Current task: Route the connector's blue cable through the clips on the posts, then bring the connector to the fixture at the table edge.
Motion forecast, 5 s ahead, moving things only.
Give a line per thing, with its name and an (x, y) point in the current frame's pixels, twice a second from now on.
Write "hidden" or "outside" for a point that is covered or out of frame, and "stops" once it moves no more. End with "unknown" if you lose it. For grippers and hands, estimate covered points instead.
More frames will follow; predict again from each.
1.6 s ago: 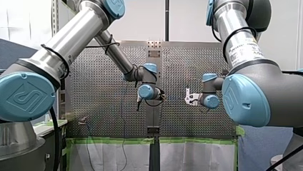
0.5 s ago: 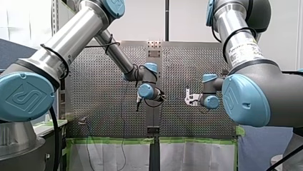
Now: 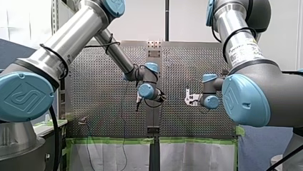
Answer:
blue cable: (122, 106) (122, 106) (122, 106) (122, 105) (122, 105) (122, 105) (122, 105) (123, 103) (123, 98) (123, 92) (124, 87)
robot's left gripper: (162, 98) (159, 90) (157, 81) (152, 73) (144, 66) (137, 75) (133, 90) (128, 95) (122, 101) stops
robot's right gripper: (196, 98) (195, 98) (196, 98) (196, 98) (195, 98) (195, 98) (195, 98) (196, 98) (202, 89) (207, 76) (219, 72)

